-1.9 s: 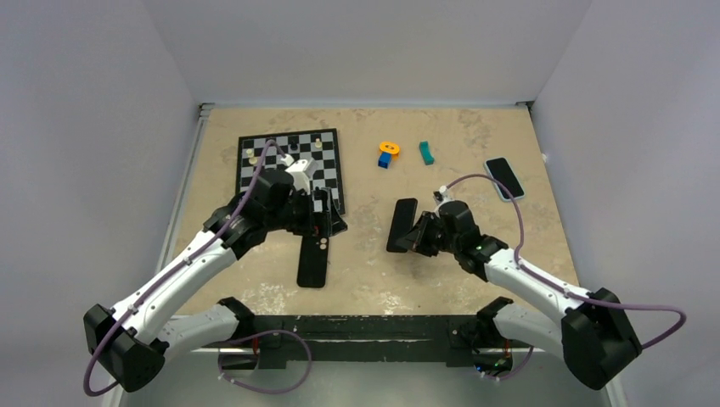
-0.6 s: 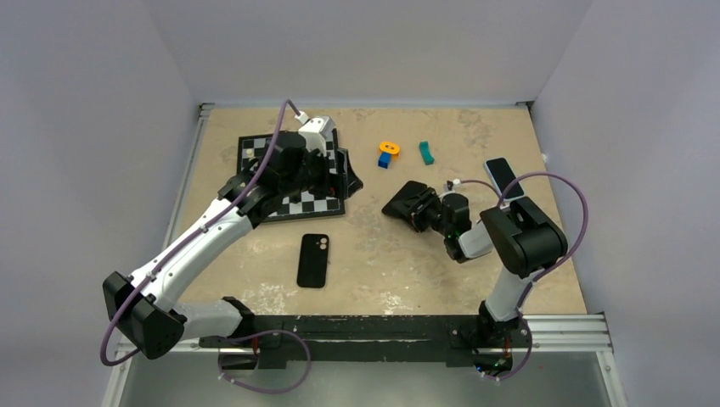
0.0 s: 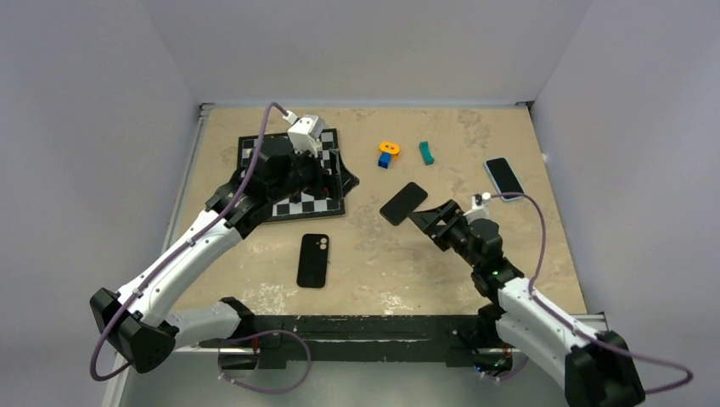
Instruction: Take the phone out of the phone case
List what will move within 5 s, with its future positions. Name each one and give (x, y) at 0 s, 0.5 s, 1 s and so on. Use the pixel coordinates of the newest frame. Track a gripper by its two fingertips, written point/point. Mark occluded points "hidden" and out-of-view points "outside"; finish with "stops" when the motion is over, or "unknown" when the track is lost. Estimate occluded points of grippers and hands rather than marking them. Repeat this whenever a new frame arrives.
black-screened smartphone: (504, 179) (504, 179) (504, 179) (504, 179) (500, 179) (498, 179) (497, 179) (495, 179) (478, 187) (451, 206) (427, 208)
light blue phone case: (504, 179) (504, 179) (504, 179) (504, 179) (500, 179) (498, 179) (497, 179) (495, 179) (478, 187) (451, 206) (427, 208)
robot's left gripper: (329, 172)/(357, 179) (333, 154)/(361, 162) (332, 159)/(360, 170) (333, 159)/(361, 171) (335, 159)/(362, 171) (337, 160)/(364, 171) (339, 161)/(365, 173) (340, 161)/(366, 173) (342, 162)/(367, 174) (352, 171)/(376, 183) (385, 197)/(401, 220)
robot's right gripper: (410, 213)/(423, 225) (495, 155)/(512, 176) (515, 156)/(534, 176) (506, 165)/(522, 181) (497, 169)/(514, 185) (494, 167)/(519, 182) (487, 169)/(512, 182) (482, 170)/(506, 178) (472, 183)/(493, 191) (454, 195)/(464, 212) (445, 181)/(440, 199)

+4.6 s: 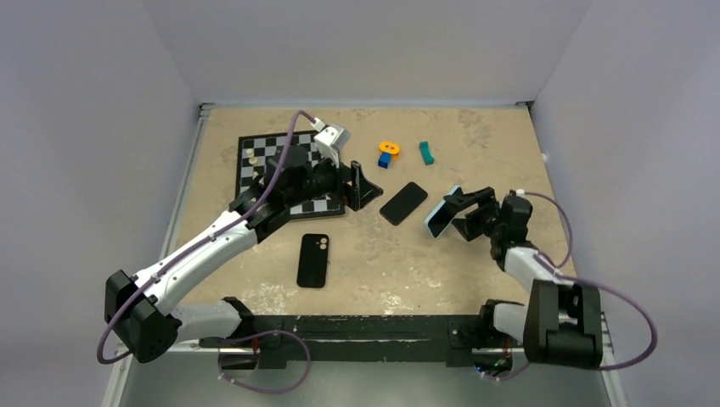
black-screened smartphone: (443, 211) (422, 207) (400, 202) (398, 204) (399, 209) (401, 235) (395, 250) (393, 244) (390, 223) (390, 207) (387, 204)
light blue phone case: (443, 211) (422, 207) (400, 202) (398, 204) (399, 209) (401, 235) (395, 250) (393, 244) (390, 223) (390, 207) (387, 204)
robot's left gripper: (359, 175)/(382, 190) (387, 203)/(404, 230) (388, 198)/(401, 216) (383, 194)/(393, 205) (385, 207)/(388, 210) (394, 236)/(394, 240) (390, 250)/(389, 254) (381, 205)/(385, 232) (352, 169)/(372, 185) (384, 179)/(389, 186) (392, 189)/(393, 191)
robot's right gripper: (446, 198)/(451, 216) (444, 179)/(437, 198) (401, 193)/(397, 215) (403, 188)/(395, 209) (408, 198)/(414, 212) (404, 238)/(427, 221) (392, 256)/(397, 249) (390, 246)/(391, 244) (385, 220)/(386, 219) (388, 210)/(388, 209) (384, 208)/(384, 207)

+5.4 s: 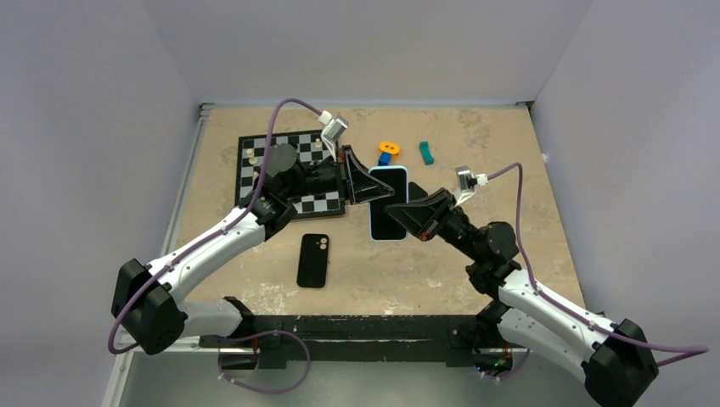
black-screened smartphone: (388, 203) (382, 207) (378, 199) (380, 196) (381, 194) (381, 186) (381, 179) (380, 185) (379, 192) (378, 199) (369, 199)
light blue phone case: (388, 203) (382, 207) (378, 199) (380, 196) (381, 194) (381, 186) (381, 179) (380, 185) (379, 192) (378, 199) (369, 199)
robot's left gripper: (394, 188)/(395, 191) (381, 188)/(382, 189) (385, 184)/(385, 184) (388, 184)/(388, 185) (392, 181)/(391, 181) (393, 171)/(392, 171) (395, 166)/(394, 166) (401, 167)/(401, 166) (403, 181)/(402, 180) (396, 185)/(396, 185) (385, 186)/(386, 186)
robot's right gripper: (384, 207)/(385, 206) (384, 225)/(392, 217) (384, 238)/(386, 232) (383, 239)/(384, 236) (381, 233)/(381, 232) (373, 223)/(373, 221) (378, 217)/(379, 215) (379, 215)/(379, 213) (389, 203)/(397, 196) (383, 222)/(391, 214) (371, 237)/(374, 225)

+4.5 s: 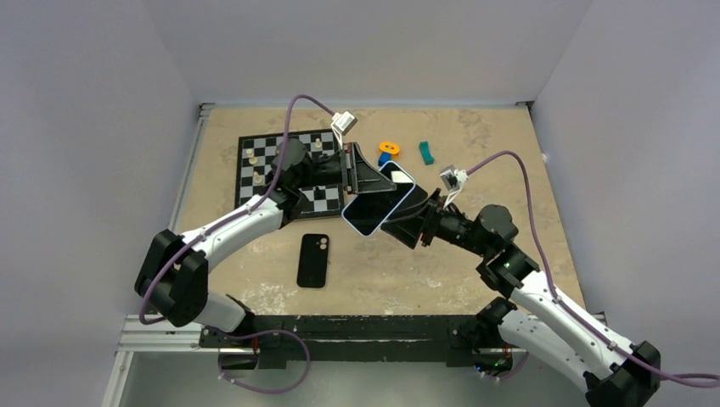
black-screened smartphone: (378, 199) (368, 199) (358, 200) (353, 199) (349, 198) (338, 195) (338, 194) (340, 192) (338, 181) (335, 171) (331, 173)
light blue phone case: (378, 199) (368, 199) (358, 200) (353, 199) (349, 198) (338, 195) (338, 194) (340, 192) (338, 181) (335, 171) (331, 173)
robot's left gripper: (396, 185)/(396, 185) (382, 186)/(383, 186) (364, 184)/(365, 183) (363, 180)/(364, 179) (362, 180)/(362, 179) (348, 176)/(347, 175) (339, 161)/(338, 160) (349, 174)/(349, 173) (343, 162)/(342, 161) (336, 146)/(333, 145) (333, 143)/(331, 142)
robot's right gripper: (381, 225)/(388, 216) (371, 238)/(373, 226) (360, 247)/(360, 235) (355, 246)/(353, 239) (350, 241)/(350, 240) (339, 235)/(339, 233) (338, 214)/(338, 213) (352, 237)/(356, 229) (337, 238)/(343, 222) (323, 215)/(331, 199) (318, 202)/(323, 193)

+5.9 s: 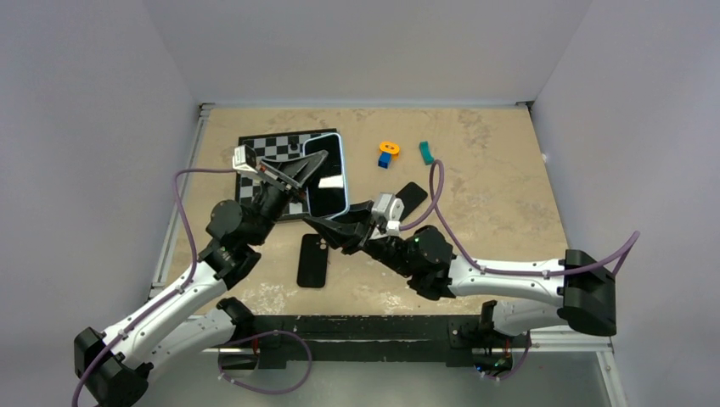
black-screened smartphone: (325, 175) (328, 184) (336, 193) (340, 199) (339, 200) (340, 199) (339, 204) (338, 199) (338, 197) (339, 198) (335, 192)
light blue phone case: (325, 175) (328, 184) (336, 193) (340, 199) (339, 200) (340, 199) (339, 204) (338, 199) (338, 197) (339, 198) (335, 192)
robot's left gripper: (330, 156)/(328, 153) (333, 160)/(331, 157) (341, 168)/(340, 168) (348, 177)/(347, 177) (348, 178)/(348, 178) (349, 168)/(348, 167) (350, 182)/(348, 182) (348, 174)/(347, 174) (347, 174)/(347, 175) (348, 177)/(347, 177) (347, 171)/(344, 171)
robot's right gripper: (309, 209)/(314, 202) (320, 214)/(324, 207) (342, 256)/(349, 234) (344, 251)/(345, 238) (344, 247)/(344, 239) (340, 231)/(340, 231) (347, 237)/(353, 217) (345, 253)/(343, 236) (342, 247)/(340, 233) (339, 239)/(339, 237) (335, 234)/(335, 230)

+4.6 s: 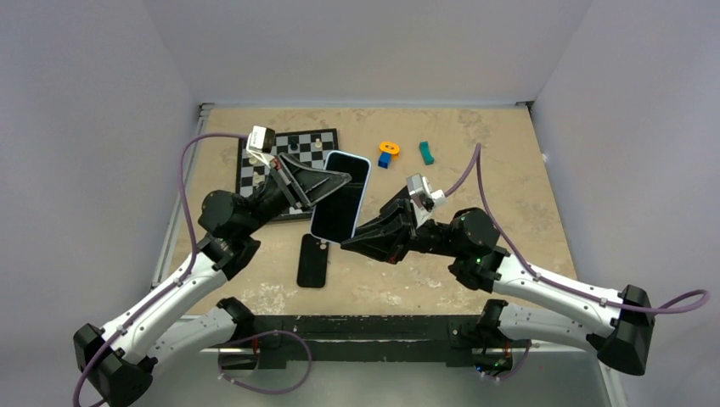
black-screened smartphone: (340, 197) (334, 191) (333, 182) (342, 186) (347, 198) (346, 203) (342, 203) (333, 204) (327, 200) (335, 199) (353, 198)
light blue phone case: (340, 197) (334, 191) (333, 182) (342, 186) (347, 198) (346, 203) (342, 203) (333, 203) (328, 198) (335, 197) (351, 195)
robot's left gripper: (351, 175)/(350, 175) (346, 170)/(343, 169) (344, 162)/(341, 161) (355, 160)/(354, 159) (356, 179)/(356, 178) (356, 183)/(356, 182) (354, 182)/(353, 181) (344, 184)/(345, 183) (338, 177)/(339, 177) (345, 182)/(346, 182) (350, 190)/(354, 192)
robot's right gripper: (340, 237)/(340, 235) (333, 233)/(333, 228) (334, 221)/(335, 215) (348, 212)/(350, 209) (362, 233)/(370, 226) (360, 238)/(361, 236) (352, 238)/(353, 236) (342, 236)/(343, 234) (340, 229)/(338, 228) (333, 222)/(332, 223) (340, 218)/(340, 218)

